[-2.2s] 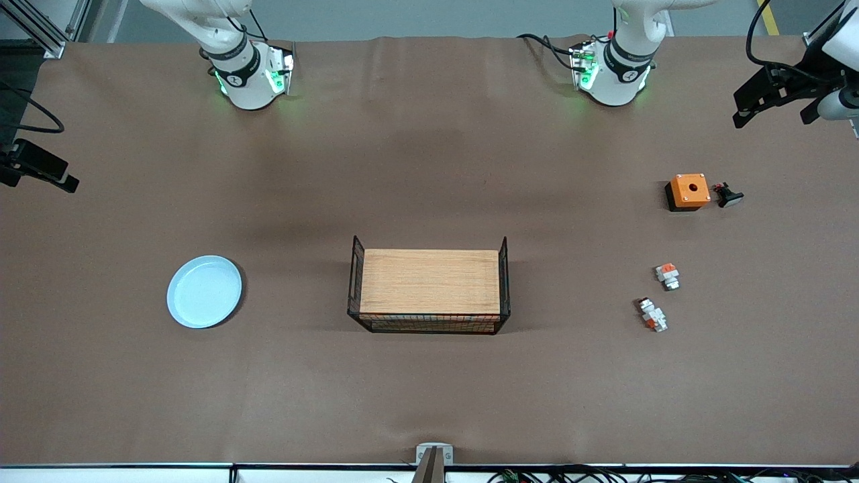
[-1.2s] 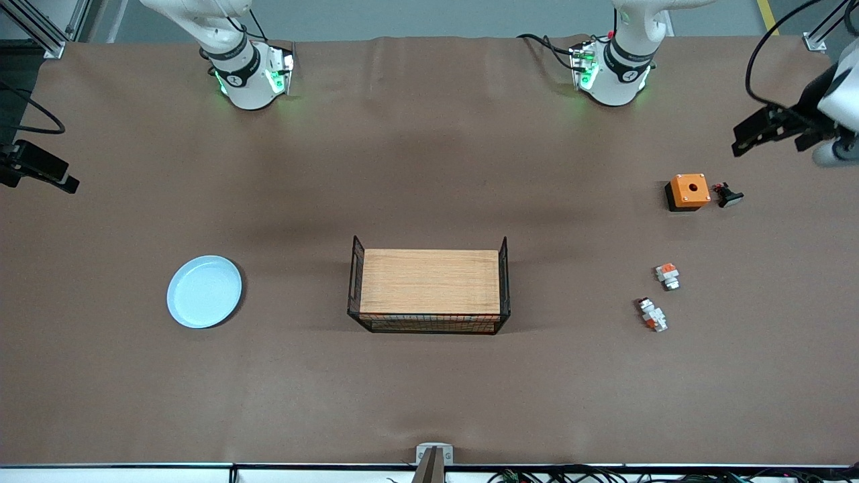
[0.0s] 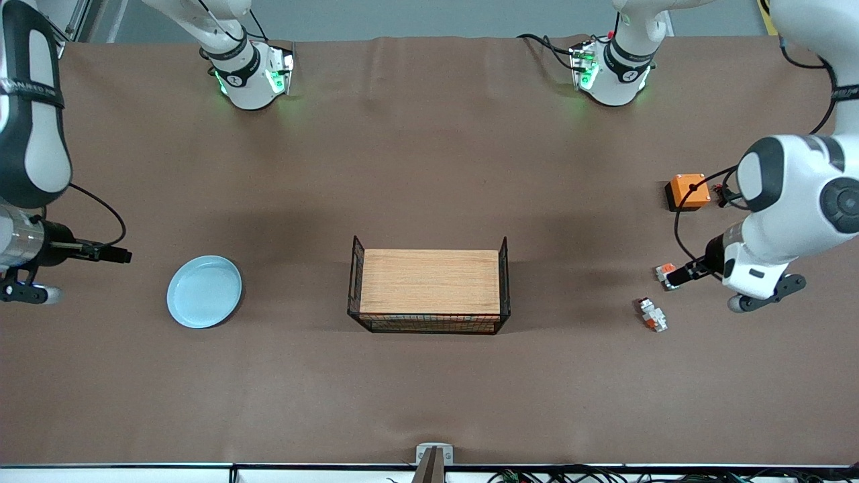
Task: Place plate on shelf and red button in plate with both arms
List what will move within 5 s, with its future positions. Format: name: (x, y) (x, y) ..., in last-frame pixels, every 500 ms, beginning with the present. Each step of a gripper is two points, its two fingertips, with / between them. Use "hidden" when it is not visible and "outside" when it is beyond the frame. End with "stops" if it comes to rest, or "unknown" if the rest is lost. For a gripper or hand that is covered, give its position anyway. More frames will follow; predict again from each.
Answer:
light blue plate: (204, 291) (204, 291) (204, 291) (204, 291) (204, 291) (204, 291) (204, 291) (198, 297) (191, 287) (196, 244) (258, 204)
red button with white body: (652, 315) (652, 315) (652, 315) (652, 315) (652, 315) (659, 313) (666, 310) (677, 290) (686, 272) (689, 260) (690, 257)
robot's left gripper: (672, 280)/(707, 264) (653, 308)/(683, 291) (645, 320)/(671, 300) (649, 318)/(673, 298) (645, 322)/(669, 303) (646, 320)/(655, 312) (655, 315)/(665, 307) (670, 293)/(681, 285) (675, 277)/(687, 269) (678, 266)/(691, 258) (676, 262)/(688, 254)
robot's right gripper: (86, 250)/(128, 257) (120, 278)/(157, 283) (140, 288)/(175, 293) (147, 287)/(179, 290) (158, 288)/(179, 290) (163, 287)/(178, 289) (168, 287)/(177, 288) (170, 288)/(172, 288) (149, 287)/(150, 287) (149, 230)/(150, 231) (224, 164)/(225, 165)

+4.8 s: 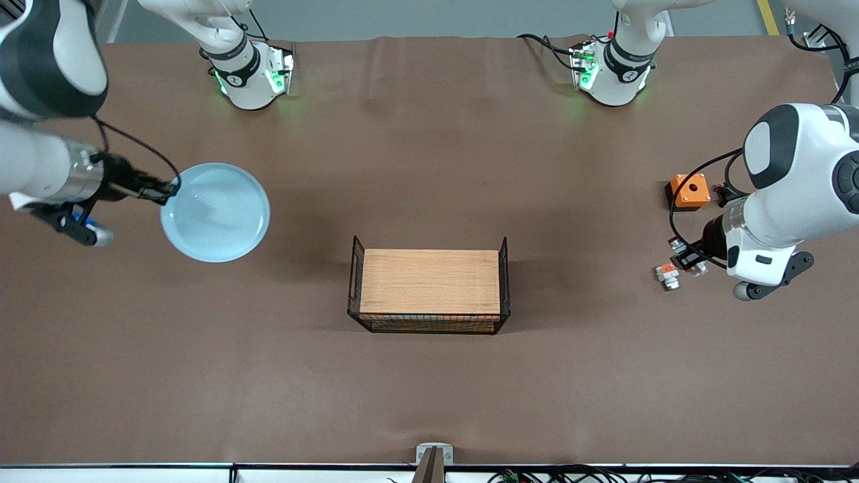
light blue plate: (215, 212) (316, 193) (371, 206) (424, 221) (427, 239) (431, 256) (434, 270) stops
red button with white body: (689, 256) (692, 259) (695, 260) (697, 260) (702, 256) (707, 253) (706, 248) (676, 236) (608, 212) (550, 213) (509, 233)
robot's left gripper: (675, 262)/(687, 254) (678, 263)/(690, 255) (683, 266)/(696, 258) (682, 266)/(695, 258) (684, 264)/(697, 256) (691, 260)/(705, 252) (694, 254)/(708, 246) (666, 243)/(681, 236) (597, 217)/(614, 212) (522, 212)/(536, 204) (468, 233)/(480, 225)
robot's right gripper: (177, 188)/(178, 189) (298, 148)/(299, 149) (381, 157)/(381, 158) (419, 177)/(419, 178) (428, 198)/(428, 199) (427, 219)/(428, 220) (431, 232)/(431, 233) (429, 236)/(430, 241) (427, 221)/(432, 254) (409, 181)/(422, 220) (287, 143)/(317, 180)

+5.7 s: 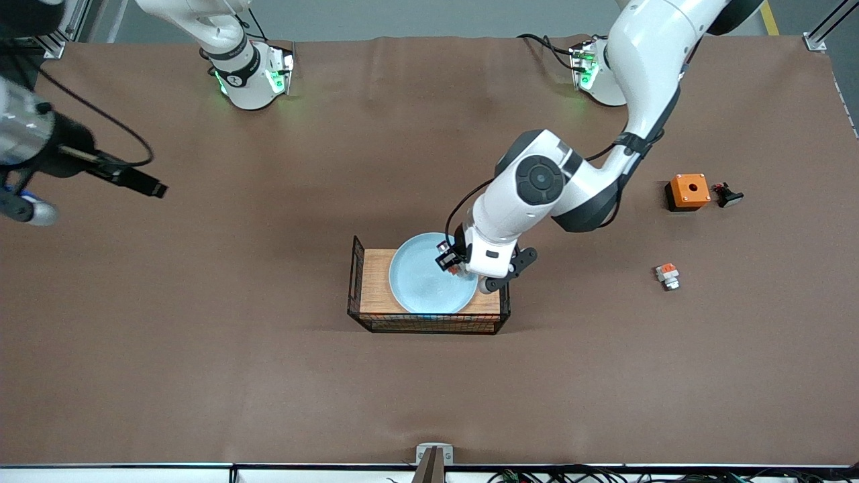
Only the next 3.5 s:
robot's left gripper: (443, 265)/(454, 257) (435, 273)/(463, 254) (499, 253)/(541, 233) (631, 203)/(684, 187) (735, 175)/(797, 165) (742, 154)/(804, 147) (744, 135)/(805, 129) (726, 131)/(786, 127)
robot's right gripper: (117, 172)/(160, 192) (63, 189)/(112, 200) (51, 194)/(104, 195) (41, 194)/(95, 195) stops

